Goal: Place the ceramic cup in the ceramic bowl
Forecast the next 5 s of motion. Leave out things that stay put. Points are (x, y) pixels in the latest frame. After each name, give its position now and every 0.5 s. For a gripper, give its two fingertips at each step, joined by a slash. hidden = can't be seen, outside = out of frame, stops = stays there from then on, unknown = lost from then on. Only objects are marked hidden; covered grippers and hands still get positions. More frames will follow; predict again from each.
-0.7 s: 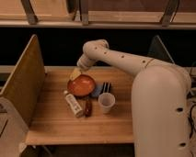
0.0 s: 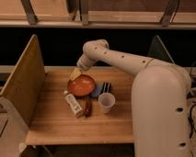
white cup: (107, 103) (107, 103) (107, 103) (107, 103) (107, 103) (107, 103) (107, 103) (107, 103) (106, 103) (106, 103) (103, 103)
robot's right gripper: (72, 79)/(83, 67) (72, 79)/(83, 67) (72, 79)/(83, 67) (72, 80)/(83, 68) (80, 88)/(90, 73) (81, 91)/(97, 78) (81, 92)/(98, 81) (88, 99)/(105, 88) (84, 107)/(101, 96) (83, 109)/(99, 99) (84, 109)/(98, 100)

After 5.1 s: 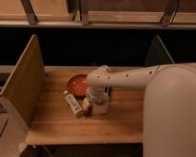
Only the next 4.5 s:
white cup: (102, 103) (99, 100) (99, 101) (90, 89) (81, 78) (82, 76) (85, 77) (85, 79) (84, 80) (85, 81)
robot's right gripper: (85, 109)/(97, 101) (89, 105)/(92, 103) (94, 100)/(95, 99) (94, 85)/(95, 84) (80, 77)/(81, 76) (74, 79)/(75, 78) (78, 80)/(78, 78) (82, 81)/(82, 80) (79, 84)/(82, 79) (77, 88)/(85, 75)

